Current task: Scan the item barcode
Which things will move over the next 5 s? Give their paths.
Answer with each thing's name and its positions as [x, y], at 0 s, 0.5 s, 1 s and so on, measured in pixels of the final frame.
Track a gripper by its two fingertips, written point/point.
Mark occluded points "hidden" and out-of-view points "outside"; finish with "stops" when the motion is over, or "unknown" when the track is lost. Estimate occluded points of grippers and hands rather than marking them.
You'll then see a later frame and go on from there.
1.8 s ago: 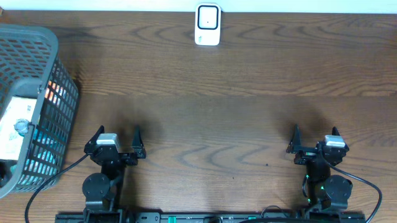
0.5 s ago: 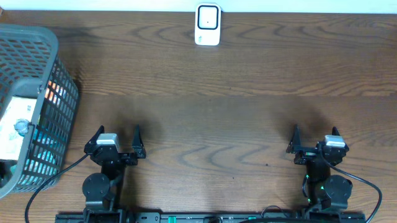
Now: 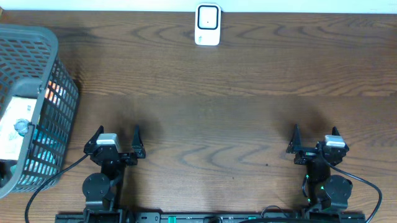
left gripper: [101, 126]/[137, 126] [101, 126]/[137, 126] [100, 123]/[136, 123] [98, 115]/[137, 114] [102, 86]/[135, 86] outside outside [12, 111]/[36, 105] [15, 121]/[32, 119] [13, 124]/[27, 124] outside

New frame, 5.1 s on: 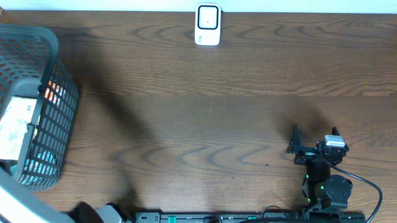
blue mouthwash bottle: hidden [136, 55] [158, 77] [171, 94] [177, 97] stops
left gripper: outside [122, 51]/[133, 43] [148, 71]/[161, 66] [163, 85]/[177, 84] [161, 90]/[187, 89] [87, 68]/[121, 63] [19, 46]/[50, 37] outside [6, 127]/[27, 123] [11, 125]/[30, 120] [15, 123]/[32, 118]

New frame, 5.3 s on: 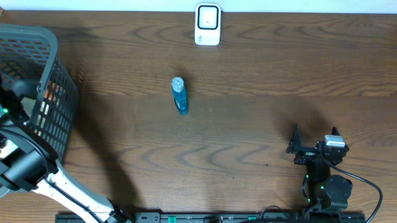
white snack bag: [22, 126] [23, 122] [27, 117] [28, 115] [27, 115] [29, 113] [7, 77] [77, 69] [137, 79] [146, 99] [146, 105]
left gripper: [17, 123]/[31, 118] [16, 120]/[28, 115] [15, 118]/[26, 113] outside [6, 99]/[24, 90] [20, 103]/[33, 97] outside outside [131, 78]/[145, 76] [140, 95]/[155, 93] outside

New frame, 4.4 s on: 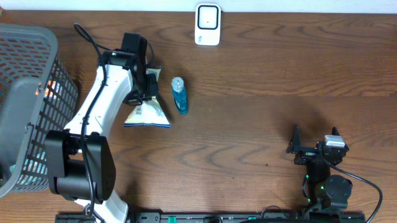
white snack bag: [146, 98] [146, 104] [145, 110] [145, 116] stops
teal wipes packet: [36, 164] [36, 164] [36, 164] [36, 164] [36, 164] [36, 164] [36, 164] [32, 158] [13, 124] [31, 81] [172, 74]
left gripper: [140, 95]/[155, 93] outside outside outside outside outside [15, 161]/[33, 159] [17, 157]/[29, 156] [5, 136]/[17, 136] outside [220, 76]/[234, 78]

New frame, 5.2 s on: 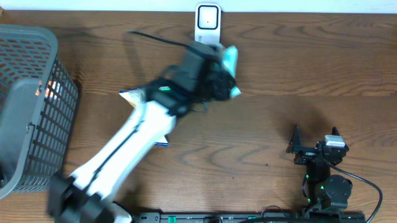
teal wipes packet: [228, 72] [227, 90] [226, 108] [226, 112] stops
small orange packet: [50, 90] [50, 90] [50, 90] [50, 90] [50, 90] hidden hidden hidden [28, 63] [47, 18] [203, 45]
grey plastic basket: [35, 108] [35, 108] [35, 108] [35, 108] [35, 108] [35, 105] [36, 101] stops
left gripper: [220, 76]/[234, 78] [200, 66]/[222, 70] [181, 56]/[210, 62] [54, 55]/[77, 59] [15, 64]/[31, 78] [33, 72]/[42, 93] [43, 74]/[47, 92] [38, 71]/[41, 87] [24, 57]/[30, 73] [41, 16]/[55, 33] [193, 39]/[205, 60]

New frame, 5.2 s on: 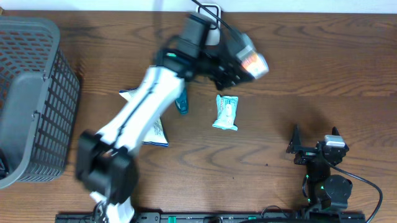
teal wipes packet: [226, 112] [226, 112] [218, 110] [214, 109] stops
small orange packet: [253, 64] [265, 114] [243, 107] [236, 102] [235, 102] hidden [235, 102] stops
grey plastic basket: [36, 100] [36, 100] [36, 100] [36, 100] [36, 100] [36, 100] [36, 100] [36, 100] [36, 102] [36, 107] [37, 115]
left gripper: [243, 57]/[252, 77] [263, 104]/[259, 123] [242, 95]/[245, 114] [230, 83]/[250, 103] [224, 90]/[243, 111] [223, 94]/[241, 114] [143, 38]/[169, 49] outside outside [0, 154]/[10, 150] [0, 169]/[10, 165]

